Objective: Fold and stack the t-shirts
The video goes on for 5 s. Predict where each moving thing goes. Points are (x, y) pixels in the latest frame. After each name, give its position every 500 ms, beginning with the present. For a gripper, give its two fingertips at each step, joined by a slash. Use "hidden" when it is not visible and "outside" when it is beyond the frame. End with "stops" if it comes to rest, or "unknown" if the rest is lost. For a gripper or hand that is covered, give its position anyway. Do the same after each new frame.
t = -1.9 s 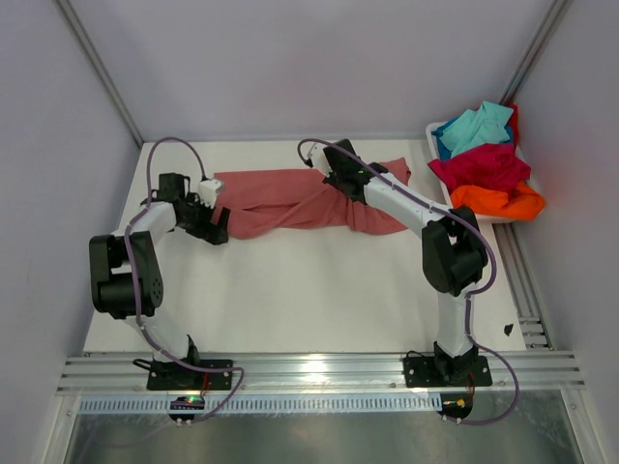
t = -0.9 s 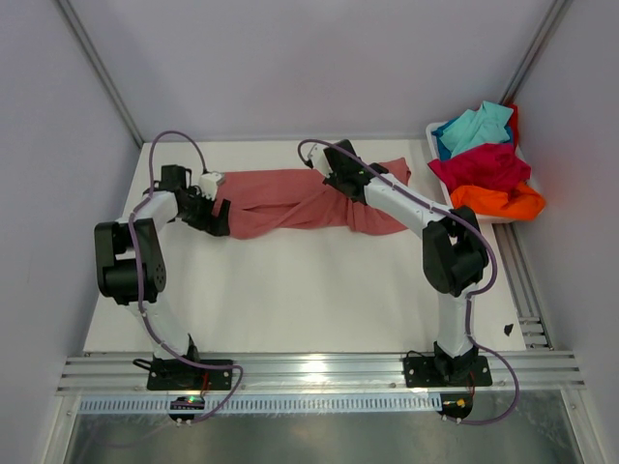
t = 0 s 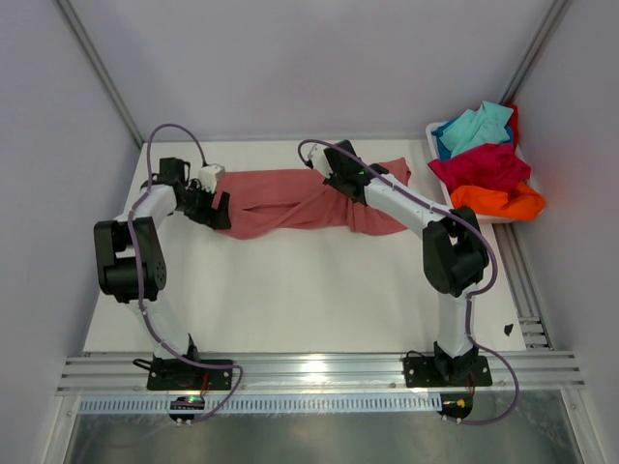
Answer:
robot's left gripper: (211, 218)/(231, 226) (212, 221)/(231, 229) (214, 224)/(232, 231) (225, 226)/(225, 226) (224, 185)/(224, 185) (221, 178)/(221, 178) (217, 166)/(217, 166) (201, 166)/(226, 169) (199, 171)/(225, 175) (228, 180)/(250, 189) (243, 184)/(264, 194)
robot's right gripper: (354, 182)/(355, 182) (355, 183)/(355, 183) (355, 183)/(356, 183) (355, 184)/(356, 184) (357, 181)/(358, 181) (360, 155)/(361, 155) (360, 159)/(360, 159) (361, 171)/(372, 154) (365, 160)/(385, 138) (352, 196)/(372, 169) (334, 223)/(348, 199)

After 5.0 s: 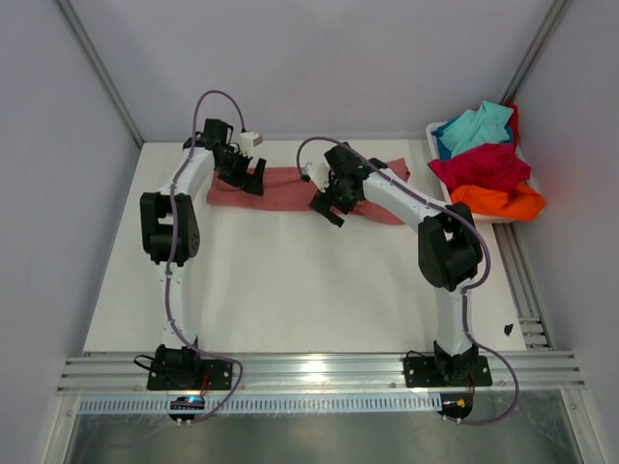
robot's left gripper: (242, 185)/(263, 194) (223, 187)/(247, 198) (221, 195)/(245, 207) (222, 195)/(245, 207) (222, 195)/(246, 207) (222, 197)/(246, 208) (226, 191)/(250, 201) (228, 179)/(253, 189) (234, 183)/(257, 196) stops
robot's right gripper: (334, 222)/(348, 198) (345, 216)/(361, 193) (364, 199)/(380, 176) (396, 173)/(410, 150) (415, 160)/(427, 138) (366, 167)/(385, 143) (374, 202)/(390, 178) (381, 208)/(396, 184) (384, 208)/(399, 184) (395, 207)/(409, 182) (411, 203)/(426, 179)

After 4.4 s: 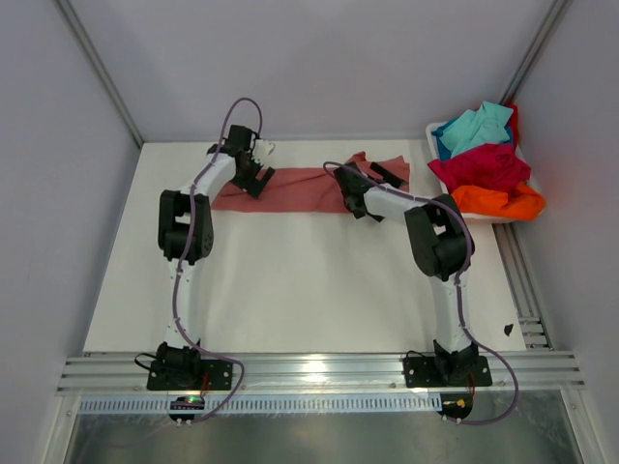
salmon pink t-shirt: (310, 188) (311, 188) (311, 187) (310, 189) (306, 193) (302, 196) (297, 199) stops
robot's left gripper: (234, 181)/(257, 196) (234, 181)/(256, 197) (232, 182)/(255, 198) (226, 187)/(248, 203) (221, 198)/(243, 214) (219, 202)/(243, 218) (216, 186)/(241, 201) (204, 214)/(227, 232) (199, 204)/(221, 222) (200, 212)/(217, 225) (205, 217)/(221, 229)
robot's right gripper: (393, 207)/(407, 182) (409, 205)/(424, 181) (420, 187)/(432, 163) (431, 182)/(444, 157) (386, 171)/(406, 147) (365, 200)/(384, 178) stops

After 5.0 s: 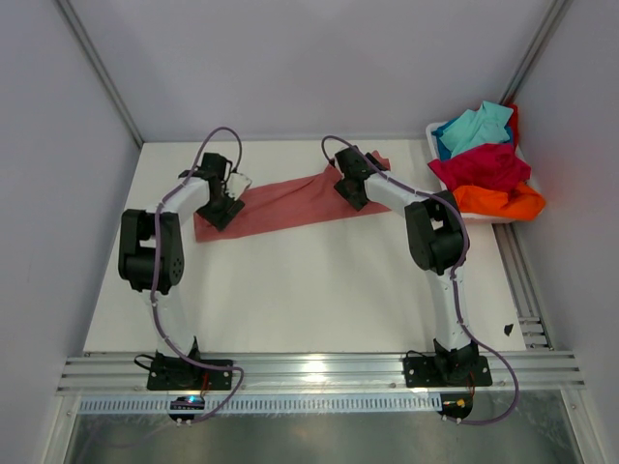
robot's left gripper: (206, 218)/(221, 230) (205, 219)/(219, 229) (205, 217)/(217, 226) (206, 208)/(219, 217) (208, 212)/(221, 220) (212, 217)/(222, 223) (217, 220)/(218, 221) (217, 219)/(217, 219) (215, 206)/(215, 206) (211, 203)/(215, 205) (211, 201)/(211, 201)

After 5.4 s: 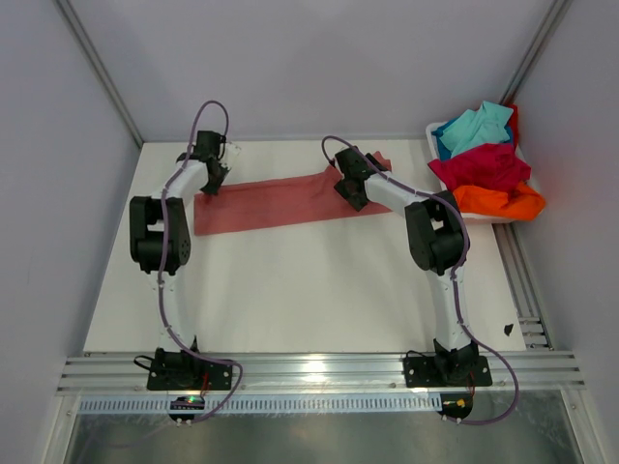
salmon pink t-shirt: (295, 197) (295, 198) (296, 198) (296, 198) (297, 199) (297, 200) (297, 202) (295, 207) (294, 212) (280, 218) (277, 220)
robot's left gripper: (207, 192)/(207, 192) (187, 177)/(209, 191) (191, 179)/(216, 193) (227, 190)/(250, 200) (228, 209)/(249, 218) (220, 216)/(241, 227) (222, 226)/(243, 237) (231, 241)/(250, 257) (239, 256)/(256, 274) (244, 233)/(264, 252) (212, 211)/(238, 230)
robot's right gripper: (366, 202)/(386, 182) (366, 202)/(386, 182) (366, 203)/(387, 182) (367, 205)/(387, 185) (374, 209)/(394, 187) (378, 204)/(396, 181) (385, 193)/(405, 173) (390, 190)/(411, 171) (385, 191)/(406, 172) (356, 195)/(376, 174) (358, 197)/(378, 177)

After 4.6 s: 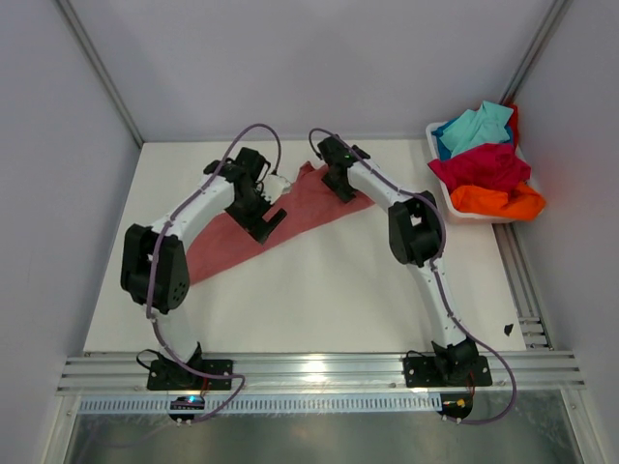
salmon pink t-shirt: (277, 219) (277, 220) (276, 220) (276, 222) (277, 223) (277, 224) (276, 224) (276, 225) (275, 229) (275, 234) (275, 237)
robot's left gripper: (242, 223)/(264, 243) (207, 215)/(233, 234) (171, 230)/(202, 240) (161, 245)/(191, 257) (166, 249)/(194, 264) (187, 262)/(211, 282) (183, 251)/(210, 269) (162, 248)/(193, 257) (166, 255)/(194, 266) (191, 272)/(212, 292) (218, 262)/(236, 286)

